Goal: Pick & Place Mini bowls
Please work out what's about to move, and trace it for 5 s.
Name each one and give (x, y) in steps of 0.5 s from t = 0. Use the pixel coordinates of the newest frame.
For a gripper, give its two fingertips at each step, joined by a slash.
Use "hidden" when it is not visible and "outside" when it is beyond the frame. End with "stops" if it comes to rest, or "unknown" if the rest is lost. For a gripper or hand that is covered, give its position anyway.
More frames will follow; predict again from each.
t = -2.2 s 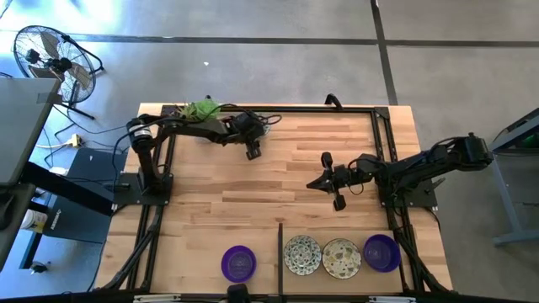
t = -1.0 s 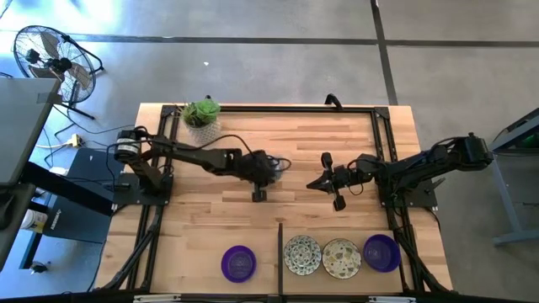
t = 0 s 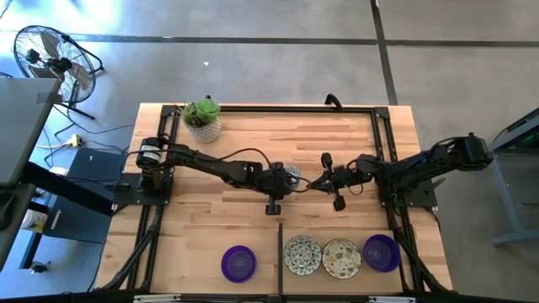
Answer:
small speckled bowl: (286, 178) (291, 183) (294, 186) (290, 189) (290, 189) (290, 189) (293, 189) (301, 187) (309, 186) (313, 194) (309, 216)
robot's left gripper: (289, 191)/(289, 192) (290, 194)/(290, 196) (285, 189)/(285, 198) (282, 191)/(281, 194) (274, 182)/(274, 183) (256, 169)/(256, 169) (252, 165)/(252, 165) stops
robot's right gripper: (307, 187)/(307, 187) (307, 187)/(307, 187) (306, 187)/(306, 187) (306, 187)/(306, 187) (305, 184)/(305, 184) (303, 167)/(305, 164) (295, 176)/(299, 170) (293, 183)/(294, 181) (298, 180)/(298, 180) (320, 184)/(321, 184) (318, 224)/(318, 223)

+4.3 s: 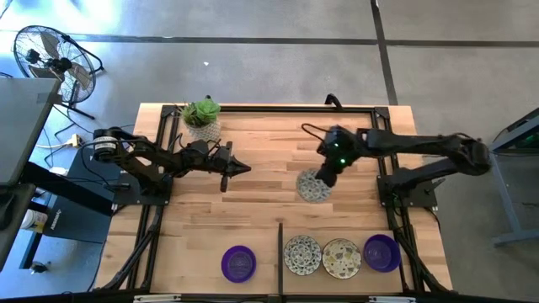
small speckled bowl: (314, 185) (311, 207) (307, 229) (304, 247) (303, 249) (302, 250) stops
robot's right gripper: (314, 178)/(314, 177) (323, 210)/(323, 209) (312, 227)/(312, 227) (306, 237)/(306, 236) (305, 239)/(305, 237) (305, 239)/(305, 238) (304, 242)/(304, 240) (304, 244)/(304, 243) (303, 244)/(304, 239) (303, 240)/(304, 236) (303, 240)/(304, 237)

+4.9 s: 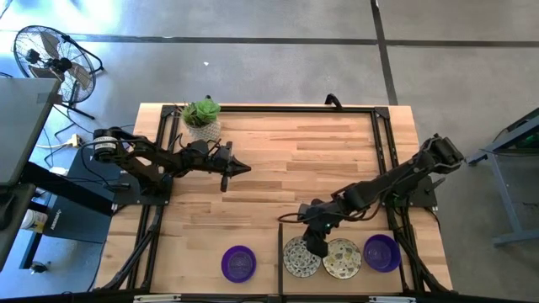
small purple bowl: (238, 263) (238, 263) (238, 263) (238, 263) (238, 263) (238, 261) (235, 250) (248, 203) (276, 185) (294, 183) (293, 186)
robot's left gripper: (251, 169)/(251, 169) (251, 171)/(251, 171) (254, 185)/(253, 185) (248, 207)/(248, 207) (233, 235)/(233, 236) (229, 239)/(233, 248) (230, 242)/(230, 242) (239, 191)/(239, 191) (275, 168)/(275, 168) (291, 170)/(291, 170) (288, 173)/(289, 174)
robot's right gripper: (303, 239)/(304, 238) (307, 230)/(306, 225) (296, 188)/(296, 187) (305, 180)/(305, 180) (305, 179)/(305, 179) (305, 179)/(305, 179) (305, 179)/(305, 179) (306, 178)/(306, 178) (306, 173)/(306, 173) (306, 176)/(306, 176) (306, 178)/(306, 178)

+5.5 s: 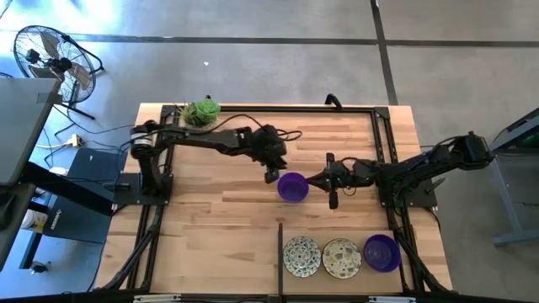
small purple bowl: (293, 187) (293, 187) (293, 187) (293, 187) (298, 189) (325, 202) (352, 215) (375, 228) (382, 244) (383, 251) (381, 253)
robot's left gripper: (286, 164)/(286, 167) (273, 160)/(273, 160) (264, 156)/(264, 156) stops
robot's right gripper: (305, 181)/(305, 181) (304, 169)/(304, 169) (299, 169)/(303, 164) (295, 173)/(298, 169) (294, 178)/(295, 176) (302, 181)/(302, 181) (351, 188)/(351, 188) (376, 216)/(376, 216) (387, 231)/(387, 231) (385, 235)/(385, 235) (383, 238)/(383, 236)

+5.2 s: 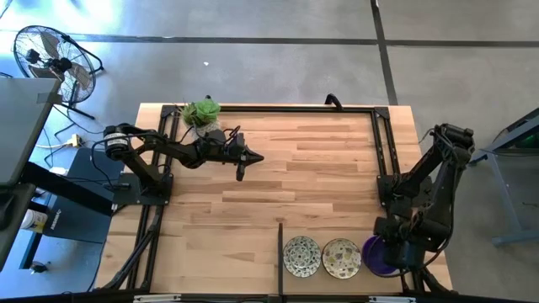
robot's left gripper: (264, 158)/(264, 158) (264, 160)/(264, 160) (264, 158)/(264, 158) (257, 156)/(257, 156) (248, 154)/(248, 155) (239, 153)/(239, 153) (234, 152)/(234, 152) (228, 153)/(228, 153) (223, 155)/(223, 155) (217, 152)/(217, 152) (212, 151)/(212, 151)
robot's right gripper: (384, 240)/(385, 235) (373, 230)/(373, 228) (346, 200)/(346, 200) (319, 183)/(319, 183) (311, 165)/(311, 165) (327, 151)/(327, 151) (335, 148)/(335, 148) (338, 147)/(338, 147) (341, 152)/(341, 152) (342, 150)/(342, 150) (343, 145)/(343, 145)

